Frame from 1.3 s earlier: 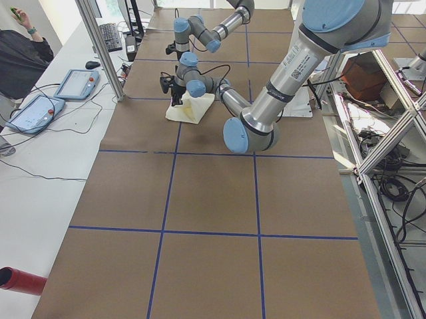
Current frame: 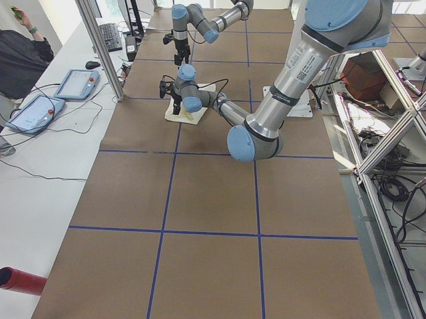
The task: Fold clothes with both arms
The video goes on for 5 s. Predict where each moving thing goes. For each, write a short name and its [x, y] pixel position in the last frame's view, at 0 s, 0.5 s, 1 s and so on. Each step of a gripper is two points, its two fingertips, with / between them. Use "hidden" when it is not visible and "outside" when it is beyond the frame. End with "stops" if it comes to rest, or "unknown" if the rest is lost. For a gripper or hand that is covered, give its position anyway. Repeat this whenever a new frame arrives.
robot's left gripper: [176, 113]/[176, 99] [182, 114]/[184, 100] [187, 112]/[189, 98] [190, 112]/[193, 98] [197, 112]/[200, 97] [210, 111]/[212, 96] [226, 110]/[227, 95] [231, 108]/[232, 93] [218, 117]/[219, 102] [190, 140]/[195, 124] [162, 173]/[171, 156]
robot's right gripper: [181, 69]/[187, 63] [181, 61]/[186, 54] [179, 58]/[185, 52] [179, 58]/[185, 51] [179, 57]/[185, 50] [178, 56]/[185, 49] [178, 55]/[184, 48] [178, 53]/[183, 47] [182, 48]/[186, 41] [189, 38]/[190, 31] [200, 26]/[200, 19]

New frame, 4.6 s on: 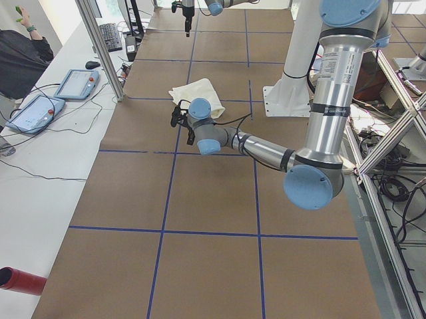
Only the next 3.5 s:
robot's left gripper: [185, 147]/[190, 130] [157, 180]/[168, 164] [150, 205]/[165, 187] [157, 218]/[172, 200] [174, 229]/[185, 208] [186, 225]/[194, 203] stops
robot's right gripper: [190, 35]/[192, 28] [202, 24]/[202, 17] [211, 13]/[210, 6] [210, 9]/[208, 3] [212, 11]/[211, 5] [217, 8]/[218, 3] stops

